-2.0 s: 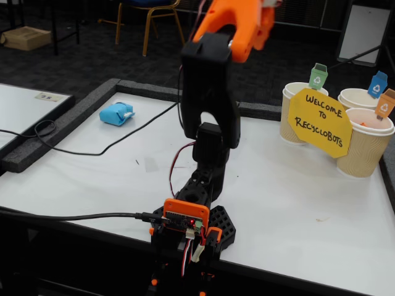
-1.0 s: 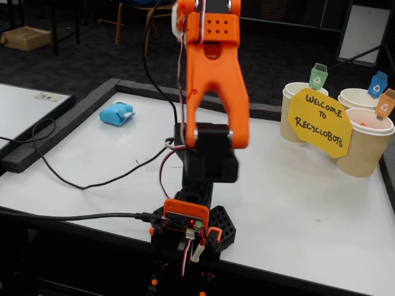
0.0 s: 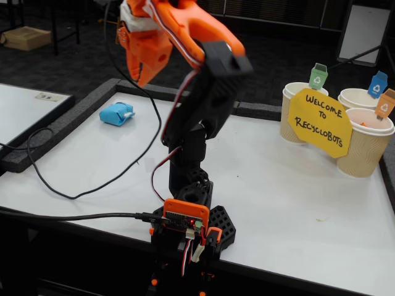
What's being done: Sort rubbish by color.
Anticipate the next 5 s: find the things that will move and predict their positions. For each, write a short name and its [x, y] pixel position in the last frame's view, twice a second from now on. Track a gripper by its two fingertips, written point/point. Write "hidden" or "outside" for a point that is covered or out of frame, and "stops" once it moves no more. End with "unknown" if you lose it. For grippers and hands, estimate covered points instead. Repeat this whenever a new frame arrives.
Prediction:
crumpled blue paper: [117, 114] [117, 114] [117, 114] [117, 114] [117, 114] [117, 114] [118, 115] [120, 114] [127, 114] [139, 110] [160, 100]
gripper: [140, 87]/[140, 86] [129, 111]/[118, 101] [137, 117]/[124, 108] [141, 111]/[129, 105] [123, 98]/[114, 91] [124, 116]/[113, 109] [124, 113]/[110, 105] [136, 114]/[123, 107] [137, 125]/[126, 119] [137, 119]/[134, 117] [176, 101]/[173, 99]

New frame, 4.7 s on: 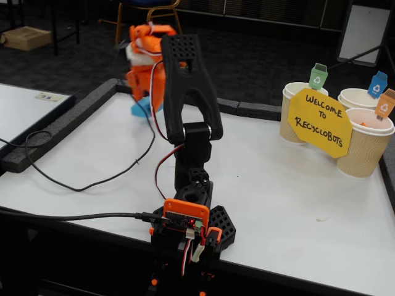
crumpled blue paper: [146, 107] [170, 96] [200, 86] [239, 77] [266, 79] [290, 88] [302, 73] [331, 47] [355, 37] [362, 53] [369, 70]
gripper: [151, 115]/[148, 113] [180, 95]/[177, 93] [200, 103]/[198, 99] [230, 89]/[229, 84] [256, 93]/[255, 88] [281, 101]/[282, 96] [293, 94]/[294, 88] [320, 43]/[320, 38] [350, 50]/[351, 46] [362, 68]/[363, 64] [359, 82]/[360, 77]

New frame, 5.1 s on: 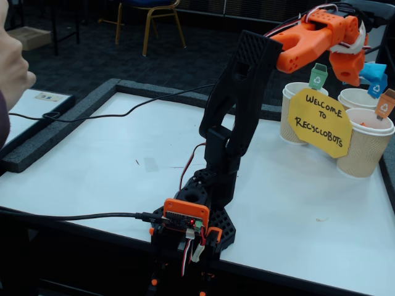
crumpled blue paper: [370, 73] [363, 80] hidden hidden hidden hidden hidden hidden hidden hidden hidden
gripper: [359, 82]/[361, 76] [361, 81]/[363, 71] [364, 76]/[367, 62] [348, 71]/[348, 70] [278, 50]/[278, 50] [235, 78]/[235, 78] [233, 85]/[233, 85] [167, 91]/[167, 91] [156, 105]/[156, 105] [186, 86]/[186, 86] [253, 84]/[253, 84]

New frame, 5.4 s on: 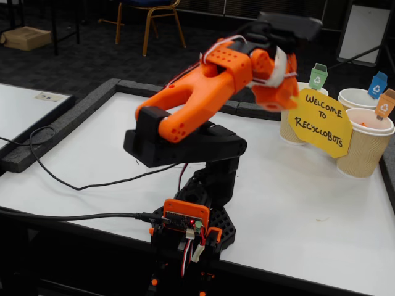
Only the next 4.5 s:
gripper: [295, 105]/[295, 105] [305, 119]/[305, 119] [278, 108]/[278, 108] [255, 96]/[255, 96] [238, 96]/[238, 96] [230, 117]/[230, 117] [232, 134]/[232, 134] [233, 161]/[233, 161] stops

